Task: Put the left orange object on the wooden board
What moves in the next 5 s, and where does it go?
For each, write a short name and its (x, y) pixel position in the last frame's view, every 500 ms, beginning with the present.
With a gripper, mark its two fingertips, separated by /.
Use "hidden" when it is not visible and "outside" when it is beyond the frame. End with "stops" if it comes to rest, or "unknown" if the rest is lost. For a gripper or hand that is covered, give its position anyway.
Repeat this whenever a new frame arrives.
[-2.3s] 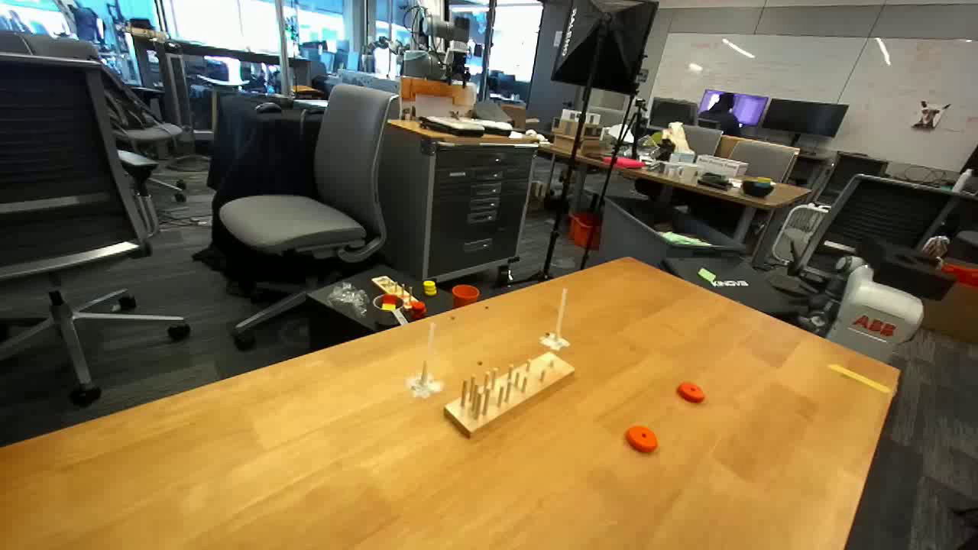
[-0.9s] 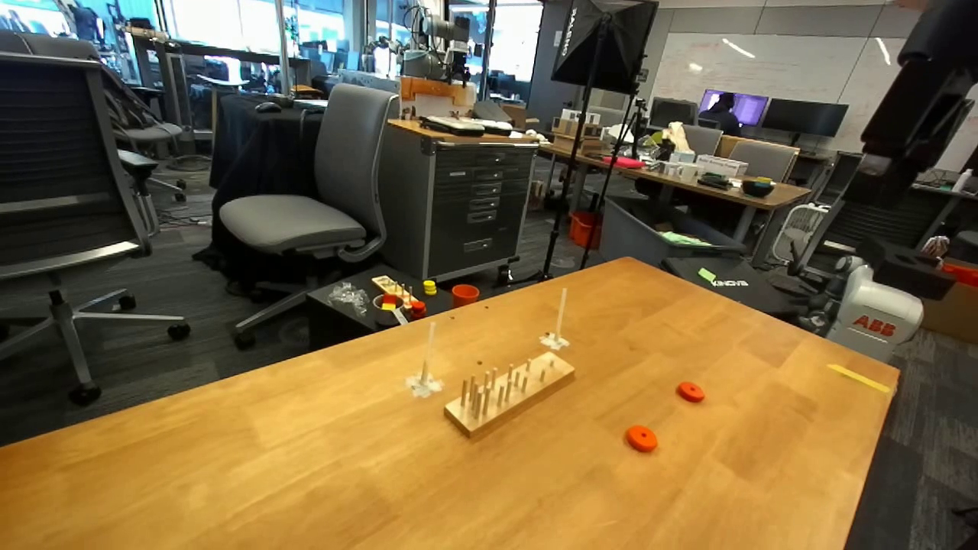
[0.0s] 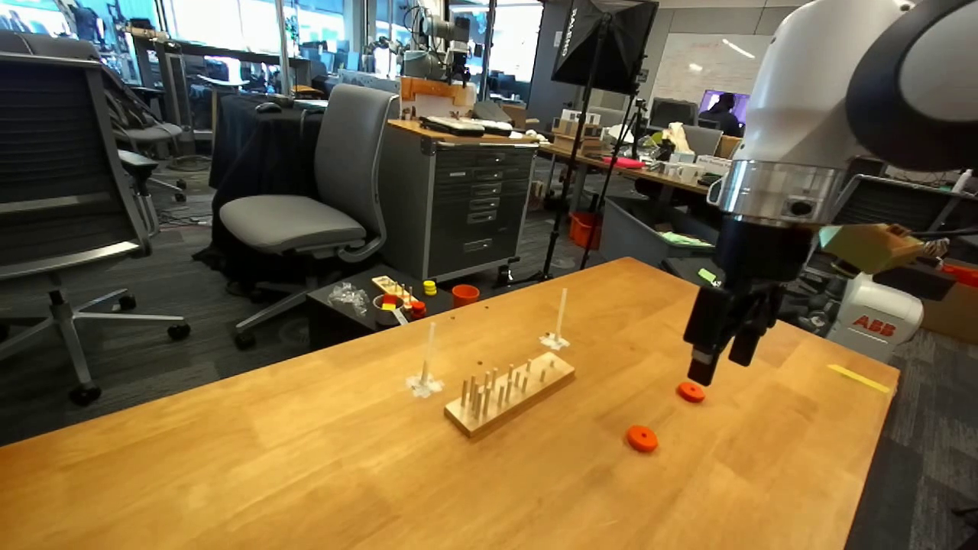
orange disc: (642, 438) (642, 438) (642, 438) (642, 438) (642, 438) (642, 438) (642, 438) (643, 436) (635, 414) (603, 352) (574, 330)
gripper: (737, 363)/(700, 381) (697, 370)/(656, 393) (685, 393)/(642, 418) (683, 410)/(639, 435) (678, 416)/(632, 440) (671, 426)/(630, 448) (670, 428)/(626, 450) (653, 433)/(630, 445) (649, 423)/(628, 432) (612, 345)/(591, 349) (580, 323)/(558, 326)

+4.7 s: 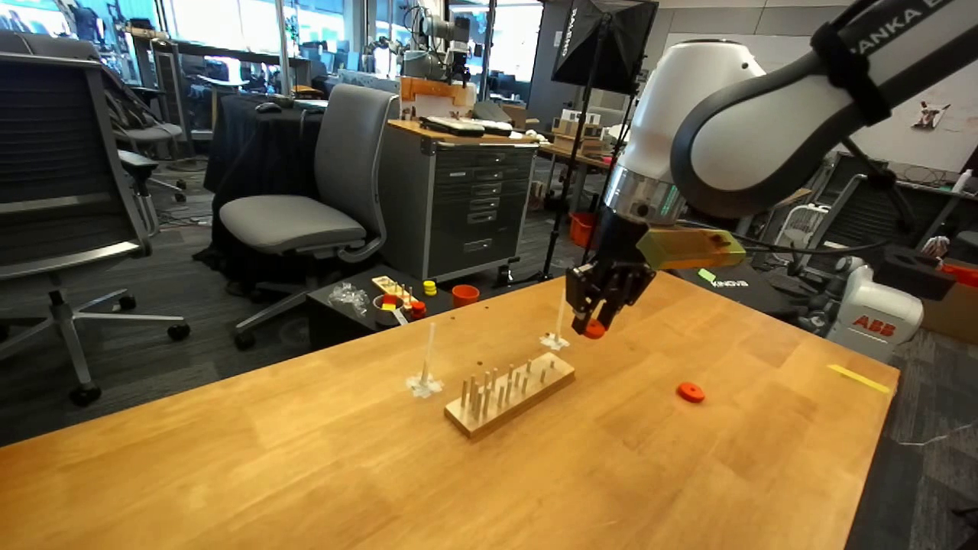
orange disc: (590, 327) (566, 331) (555, 346) (546, 361) (547, 364) (549, 366) (550, 368) (543, 365) (541, 365) (544, 368) (547, 381)
gripper: (599, 328)/(578, 331) (574, 331)/(552, 334) (563, 352)/(542, 356) (555, 362)/(533, 366) (557, 366)/(535, 369) (560, 369)/(538, 372) (560, 370)/(538, 372) (553, 367)/(531, 369) (550, 366)/(528, 369) (554, 368)/(531, 370) (556, 380)/(534, 383)

